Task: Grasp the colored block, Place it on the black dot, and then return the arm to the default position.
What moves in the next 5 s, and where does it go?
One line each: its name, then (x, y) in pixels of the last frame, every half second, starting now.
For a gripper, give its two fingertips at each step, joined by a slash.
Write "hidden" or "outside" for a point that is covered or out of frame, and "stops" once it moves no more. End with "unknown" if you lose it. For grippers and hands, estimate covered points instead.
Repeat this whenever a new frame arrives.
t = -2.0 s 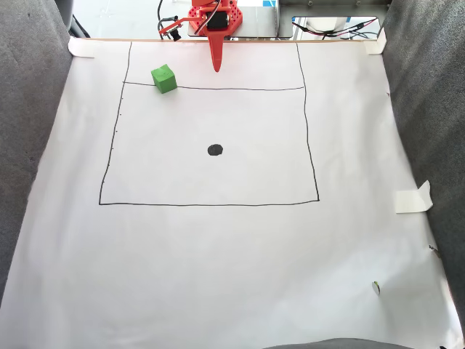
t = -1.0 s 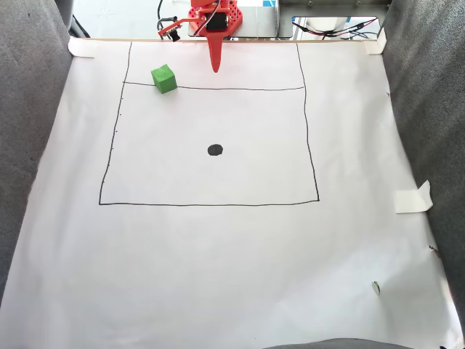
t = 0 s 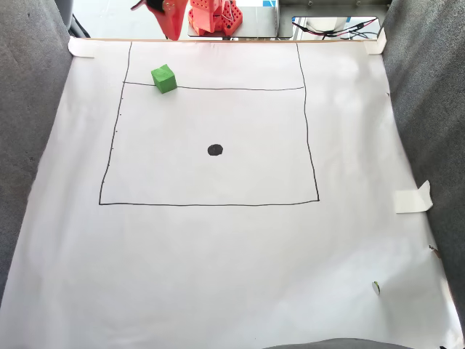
red robot gripper: (174, 40)/(177, 39) (151, 43)/(155, 42) (155, 57)/(159, 56) (157, 64)/(161, 62) (158, 65)/(162, 63) (158, 65)/(163, 64) (153, 71)/(166, 63) (147, 76)/(170, 62) (151, 81)/(174, 66) (154, 81)/(173, 66) (158, 81)/(173, 66)

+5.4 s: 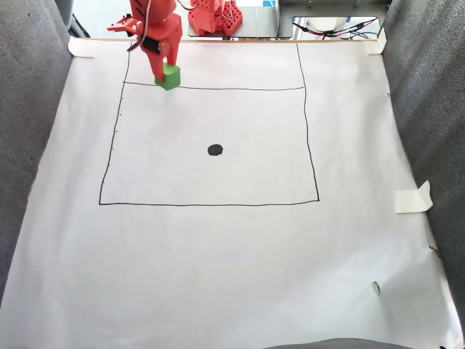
green cube: (168, 76) (192, 86) (205, 95) (208, 115) (211, 136) (214, 141) (215, 143) stops
red robot gripper: (161, 81)/(172, 66) (187, 92)/(194, 76) (201, 102)/(207, 84) (203, 122)/(209, 104) (206, 142)/(212, 125) (209, 147)/(215, 130) (210, 148)/(216, 132) (210, 148)/(217, 133) (210, 149)/(217, 133) (203, 161)/(217, 132) (208, 142)/(220, 109)

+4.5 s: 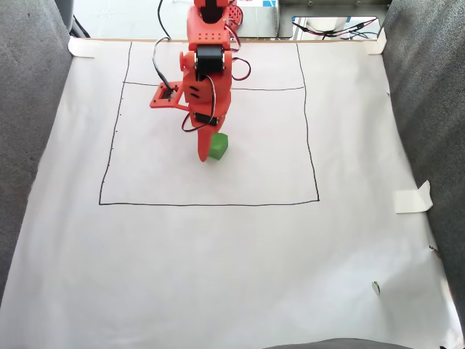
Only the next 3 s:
red robot gripper: (203, 161)/(217, 132) (208, 142)/(220, 109) (208, 68)/(215, 57) (213, 49)/(215, 45) (216, 48)/(216, 46) (215, 60)/(215, 57) (215, 70)/(215, 67)

